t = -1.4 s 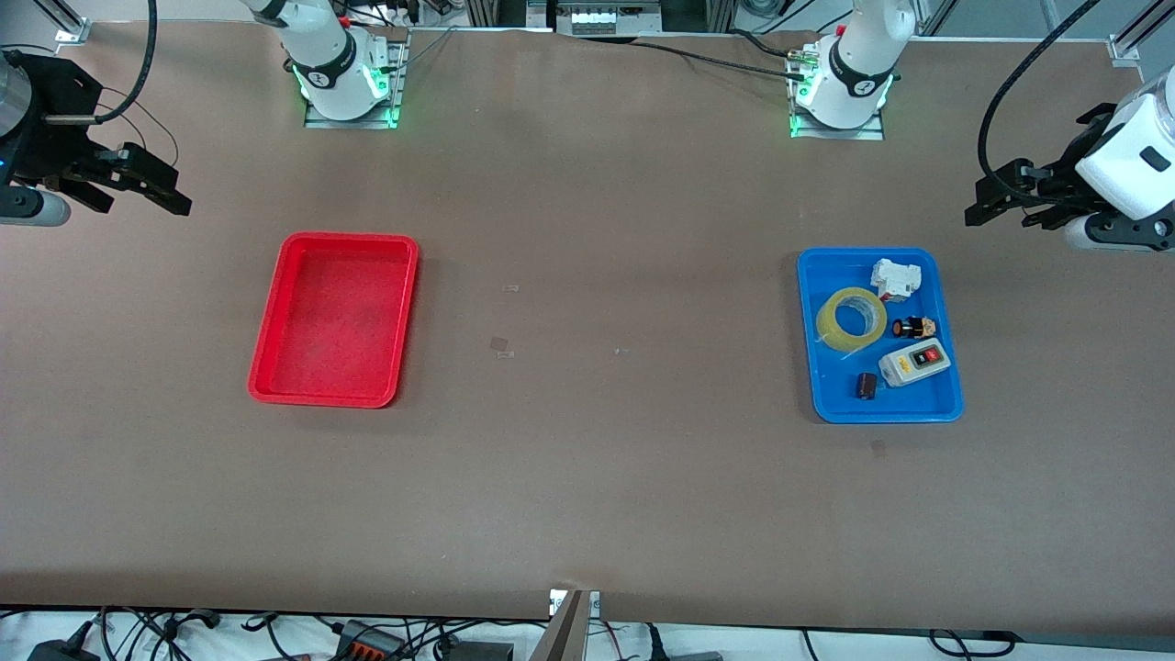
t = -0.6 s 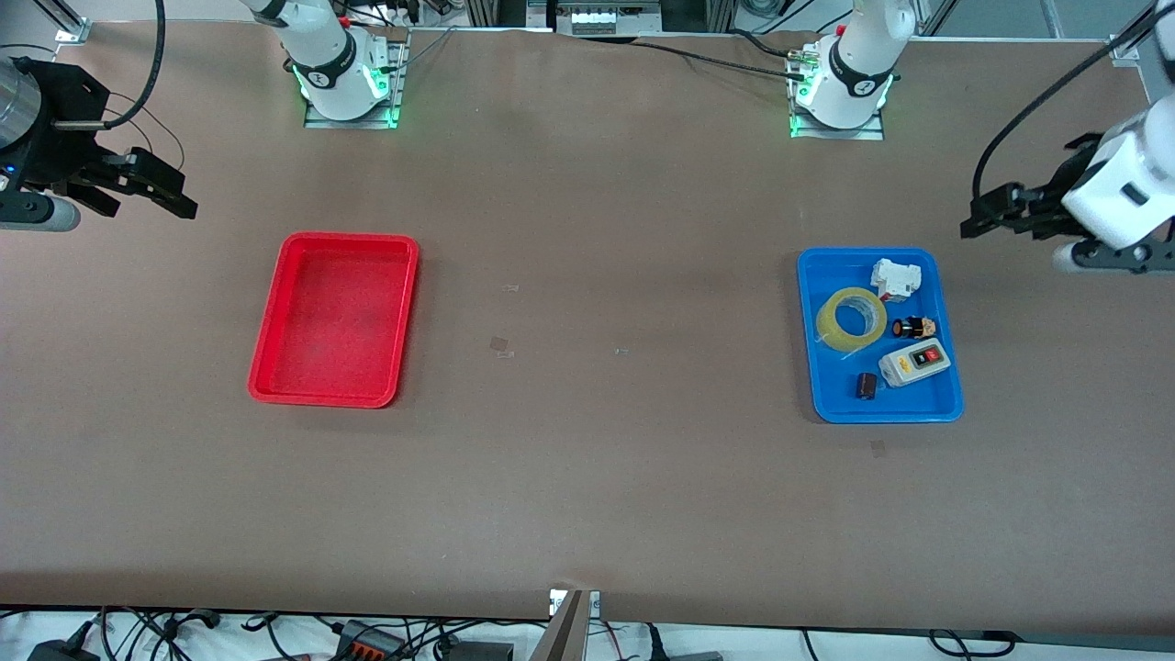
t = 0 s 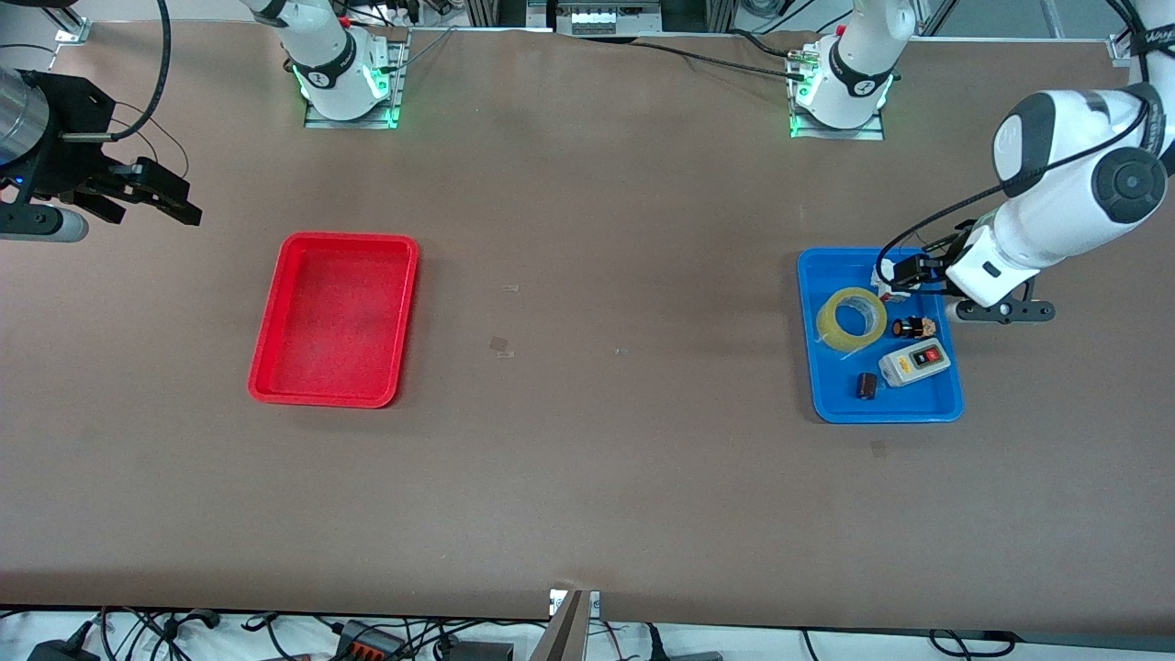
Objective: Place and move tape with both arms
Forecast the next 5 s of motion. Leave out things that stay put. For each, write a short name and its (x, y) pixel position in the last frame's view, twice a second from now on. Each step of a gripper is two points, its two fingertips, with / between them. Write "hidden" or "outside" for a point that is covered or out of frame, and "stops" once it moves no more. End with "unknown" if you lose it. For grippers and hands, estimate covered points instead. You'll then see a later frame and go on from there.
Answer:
yellow tape roll: (850, 319) (850, 319) (850, 319) (850, 319) (850, 319) (862, 309) (797, 292) (719, 298) (642, 307) (567, 316) (567, 316)
robot's left gripper: (899, 285)/(955, 286) (883, 316)/(932, 314) (870, 315)/(917, 314) (855, 308)/(901, 307) (856, 313)/(885, 313) (877, 307)/(890, 307) (820, 293)/(834, 292) (672, 275)/(686, 273) (592, 290)/(604, 287) (581, 308)/(598, 303) (595, 335)/(644, 317)
robot's right gripper: (111, 210)/(185, 214) (112, 212)/(187, 216) (113, 213)/(187, 217) (116, 215)/(189, 219) (115, 216)/(189, 220) (115, 217)/(189, 221) (115, 217)/(188, 221) (115, 222)/(187, 227) (118, 230)/(190, 234) (132, 236)/(203, 239) (190, 248)/(260, 244)

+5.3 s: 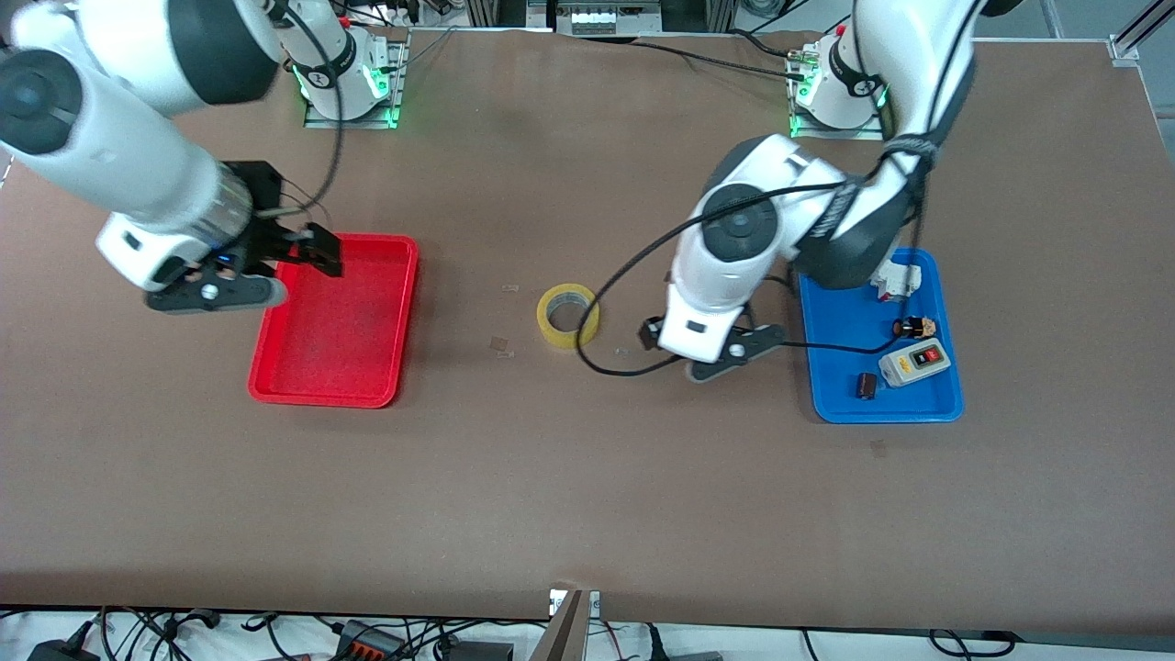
yellow tape roll: (567, 316) (567, 316) (567, 316) (567, 316) (567, 316) (560, 315) (489, 309) (418, 303) (357, 293) (334, 305) (334, 305)
robot's left gripper: (663, 341)/(716, 316) (825, 336)/(888, 314) (966, 291)/(1036, 275) (1006, 224)/(1084, 220) (978, 220)/(1051, 220) (960, 235)/(1035, 237) (984, 262)/(1057, 263) (994, 262)/(1068, 263) stops
robot's right gripper: (267, 273)/(333, 268) (384, 298)/(442, 300) (449, 308)/(502, 308) (493, 322)/(542, 321) (518, 319)/(565, 318) (527, 320)/(555, 319) (521, 318)/(532, 318) (390, 304)/(401, 304) (323, 292)/(333, 292) (304, 305)/(314, 305) (297, 309)/(320, 309)

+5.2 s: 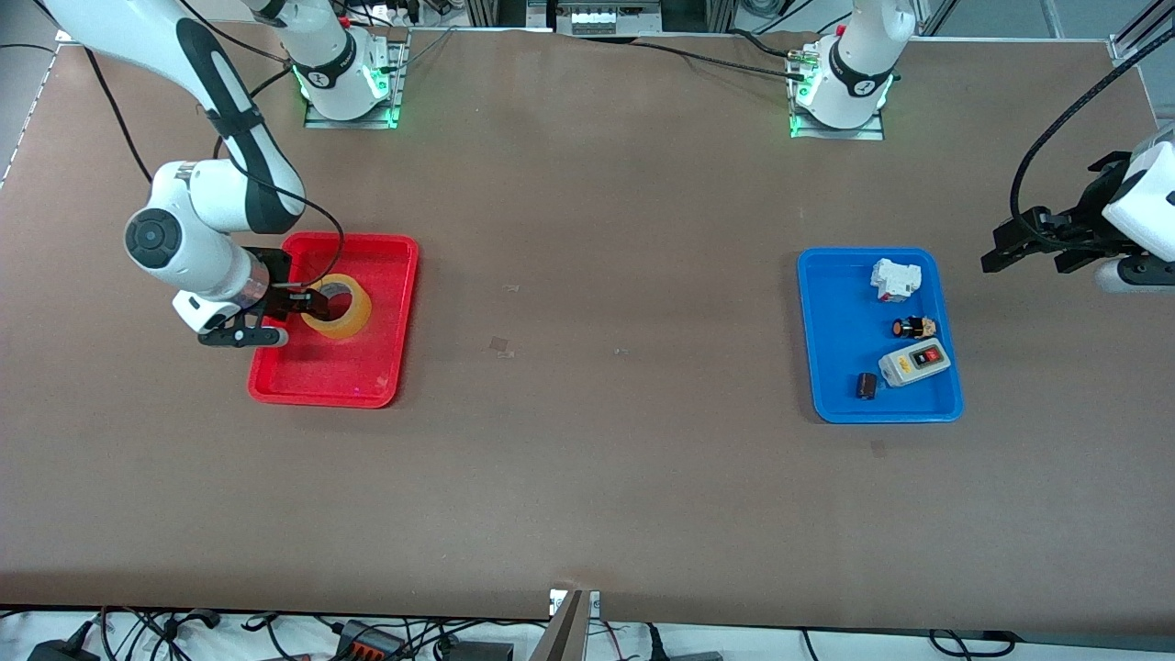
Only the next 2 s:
robot's right gripper: (281, 314)/(319, 314) (192, 308)/(249, 309) (68, 253)/(143, 256) (39, 190)/(119, 194) (60, 174)/(137, 180)

